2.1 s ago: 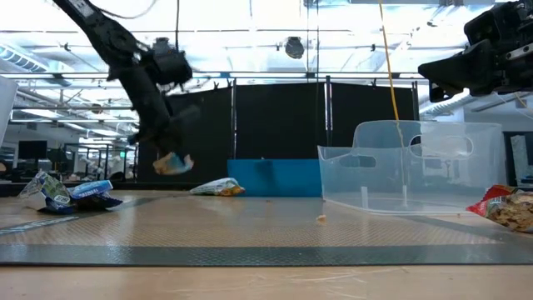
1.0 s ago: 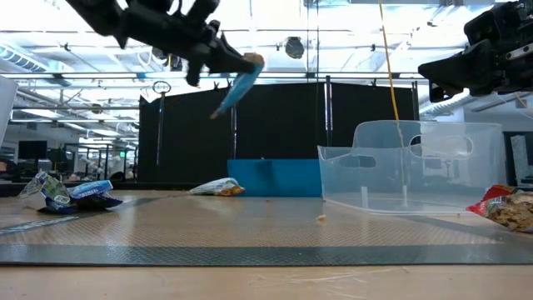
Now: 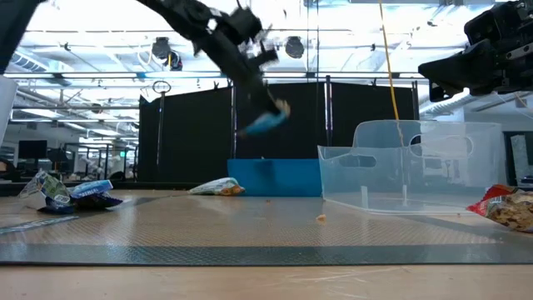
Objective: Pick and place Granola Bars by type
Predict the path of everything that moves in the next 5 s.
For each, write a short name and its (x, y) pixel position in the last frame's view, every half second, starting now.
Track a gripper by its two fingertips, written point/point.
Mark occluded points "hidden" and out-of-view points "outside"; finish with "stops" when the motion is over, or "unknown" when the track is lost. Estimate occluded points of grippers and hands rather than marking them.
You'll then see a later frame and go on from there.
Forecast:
blue-wrapped granola bar: (266, 120) (270, 141) (274, 156) (278, 161) (268, 171) (266, 174) stops
robot's left gripper: (279, 112)/(279, 112) (283, 149)/(283, 150) (284, 149)/(284, 150) (285, 148)/(285, 149) (283, 144)/(286, 146) (226, 141)/(223, 144) (193, 178)/(187, 186) (195, 185)/(190, 193) (218, 182)/(214, 190) (222, 186)/(217, 192) (213, 190)/(213, 190)

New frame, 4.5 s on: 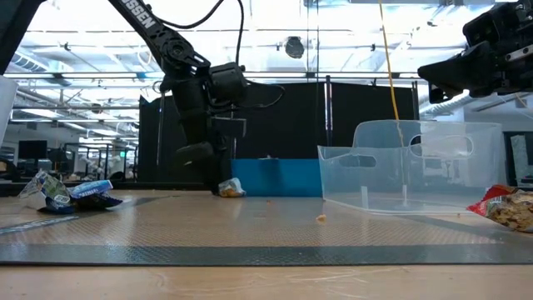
green and orange granola bar: (228, 187) (226, 187) (223, 186) (222, 186) (219, 186) (205, 173) (201, 123) (156, 83) (112, 42) (96, 22) (124, 30)
robot's left gripper: (222, 186)/(217, 192) (213, 190)/(213, 190) (211, 151)/(211, 151) (223, 161)/(219, 166) (222, 187)/(216, 196) (199, 182)/(198, 182) (220, 120)/(219, 121) (222, 67)/(221, 67) (146, 20)/(144, 17) outside (116, 16)/(113, 13)

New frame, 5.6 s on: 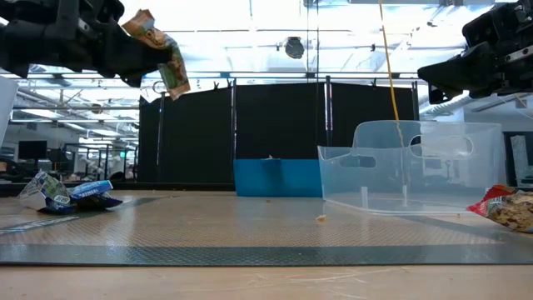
green and orange granola bar: (163, 53) (177, 52) (201, 71) (234, 91) (267, 111) (268, 112) (269, 112) (267, 116) (262, 121) (258, 126) (262, 137)
robot's left gripper: (175, 59)/(172, 55) (184, 56)/(184, 54) (207, 72)/(207, 71) (254, 97)/(255, 96) (269, 112)/(271, 111) (267, 115)/(272, 111) (267, 115)/(272, 111) (265, 118)/(272, 112) (261, 123)/(272, 114) (241, 130)/(257, 118) (245, 156)/(260, 144)

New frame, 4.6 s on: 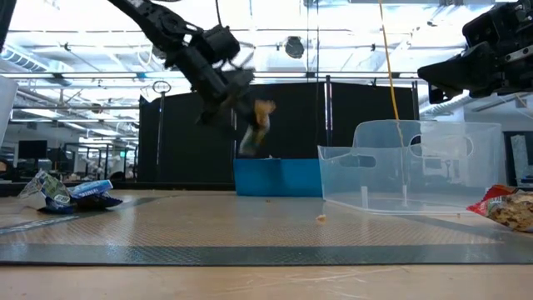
green and orange granola bar: (257, 127) (263, 140) (268, 153) (272, 165) (271, 173) (271, 178) stops
robot's left gripper: (242, 138)/(258, 126) (246, 152)/(261, 140) (259, 142)/(269, 123) (267, 142)/(277, 124) (275, 151)/(283, 140) (274, 143)/(280, 137) (268, 84)/(270, 76) (210, 93)/(212, 87) (161, 63)/(157, 54) (140, 70)/(137, 62) (140, 87)/(136, 80)

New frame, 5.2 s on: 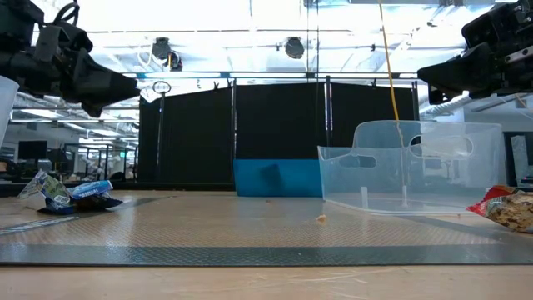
robot's right gripper: (422, 82)/(422, 82) (422, 76)/(421, 77) (425, 25)/(424, 26) (423, 33)/(423, 33) (433, 47)/(433, 47) outside outside outside outside outside (525, 102)/(525, 102)

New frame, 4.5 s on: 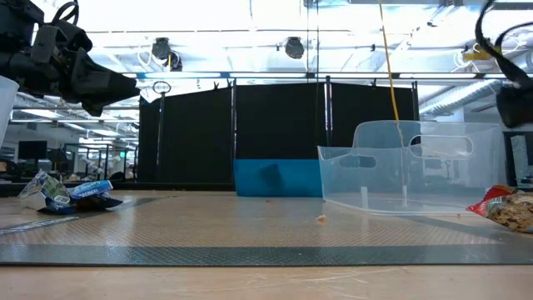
red-wrapped granola bar: hidden hidden (451, 32) (412, 54) (405, 74) (405, 91) (408, 106) (411, 113) (415, 108) (419, 103) (403, 132)
robot's right gripper: outside (525, 102)/(525, 102) (440, 18)/(440, 19) (406, 40)/(406, 40) (392, 54)/(392, 54) (394, 77)/(394, 77) (396, 91)/(396, 91) (398, 101)/(398, 102) (399, 101)/(395, 104) (403, 82)/(388, 100) (394, 106)/(384, 130)

